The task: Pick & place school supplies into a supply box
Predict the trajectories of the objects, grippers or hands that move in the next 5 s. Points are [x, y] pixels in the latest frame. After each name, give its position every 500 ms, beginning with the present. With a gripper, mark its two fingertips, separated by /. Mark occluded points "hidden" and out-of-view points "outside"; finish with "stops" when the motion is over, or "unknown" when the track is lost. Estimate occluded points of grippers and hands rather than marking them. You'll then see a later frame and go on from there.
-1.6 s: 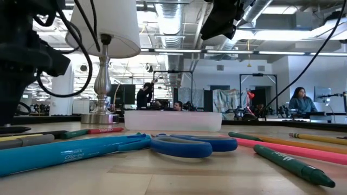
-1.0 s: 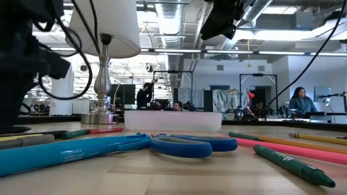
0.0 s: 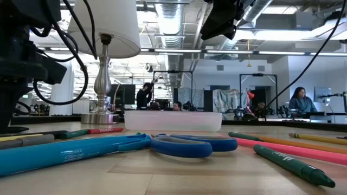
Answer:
black pen: [12, 130] [12, 130] [13, 130] [13, 130] [12, 130] [12, 130] [16, 130] [21, 129] [26, 128] [40, 113] [90, 94]
robot's left gripper: outside [7, 134]/[9, 135] outside/[1, 132] outside outside outside outside outside outside [18, 119]/[18, 119] [91, 93]/[92, 93]

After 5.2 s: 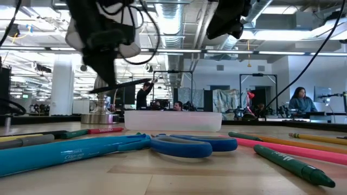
black pen: [120, 86] [154, 88] [164, 100] hidden hidden hidden hidden hidden hidden hidden hidden
robot's left gripper: [116, 88]/[116, 88] [148, 92]/[148, 91] [159, 105]/[159, 105] [158, 106]/[159, 106] [168, 87]/[170, 85] [173, 81]/[174, 79] [175, 80]/[176, 78] [174, 80]/[176, 78] [175, 80]/[176, 77] [175, 80]/[176, 77] [172, 81]/[173, 79]
robot's right gripper: [209, 33]/[209, 38] [221, 38]/[222, 43] [225, 40]/[227, 44] [226, 41]/[227, 45] [269, 52]/[271, 55] [339, 54]/[343, 58] outside outside outside outside outside

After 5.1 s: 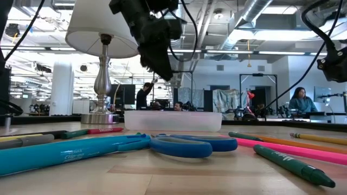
black pen: hidden hidden hidden hidden [322, 85] [289, 77] [222, 68] [197, 85] [182, 96] hidden hidden
robot's left gripper: [170, 79]/[171, 76] [149, 41]/[150, 38] [128, 42]/[130, 40] [115, 43]/[116, 42] [113, 43]/[114, 42] [109, 46]/[110, 45] [94, 47]/[96, 44] [83, 38]/[86, 34] [75, 32]/[78, 28] [74, 32]/[77, 28] [67, 35]/[71, 31]
robot's right gripper: outside outside outside outside outside [270, 74]/[271, 74] [211, 63]/[211, 63] [186, 80]/[186, 81] [174, 93]/[174, 93] [176, 101]/[176, 101] [178, 98]/[180, 100]

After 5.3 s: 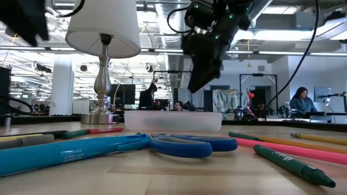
dark blue crayon: hidden hidden hidden hidden hidden [3, 133] [4, 133] [5, 133] [13, 127] [51, 95] [87, 86]
robot's left gripper: [36, 48]/[45, 43] outside outside outside outside outside outside outside outside [50, 92]/[50, 92] [119, 80]/[119, 80]
robot's right gripper: [189, 90]/[192, 92] [193, 66]/[194, 70] [193, 64]/[194, 68] [194, 65]/[195, 68] [196, 66]/[197, 70] [198, 65]/[199, 69] [199, 63]/[199, 67] [199, 62]/[200, 66] [200, 59]/[201, 64] [202, 58]/[202, 63] [205, 53]/[205, 59]

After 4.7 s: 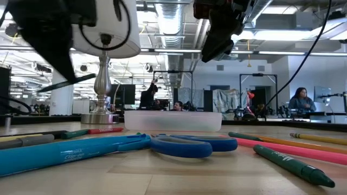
dark blue crayon: [67, 83] [101, 88] [136, 93] [156, 96] hidden hidden hidden hidden hidden hidden hidden
robot's left gripper: [77, 83]/[77, 83] [143, 78]/[143, 78] [155, 80]/[156, 80] [156, 103]/[156, 103] [155, 102]/[157, 102] [156, 76]/[158, 73] [148, 70]/[149, 66] [145, 70]/[146, 67] stops
robot's right gripper: [204, 56]/[204, 61] [206, 52]/[206, 59] [206, 50]/[208, 56] [211, 56]/[214, 60] [224, 65]/[227, 68] [268, 71]/[275, 74] [308, 98]/[317, 98] [338, 125]/outside [339, 138]/outside [346, 152]/outside outside

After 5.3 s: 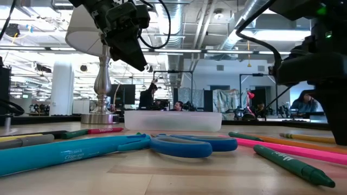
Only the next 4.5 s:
yellow pencil: [317, 139] [315, 139] [312, 138] [309, 125] [275, 90] [207, 84] [181, 77] [183, 89] [185, 101] [187, 111]
robot's left gripper: [144, 70]/[145, 66] [144, 70]/[146, 66] [144, 70]/[146, 66] [144, 70]/[146, 66] [119, 81]/[120, 78] [100, 76]/[102, 73] [84, 70]/[87, 66] [84, 68]/[87, 65] [81, 69]/[84, 67] [81, 69]/[84, 67]
robot's right gripper: outside [346, 150]/[346, 150] [342, 146]/[342, 146] [327, 127]/[327, 127] [260, 91]/[260, 91] [199, 83]/[199, 83] [174, 75]/[174, 75] [177, 90]/[177, 90] [175, 104]/[175, 104] [174, 100]/[176, 101]

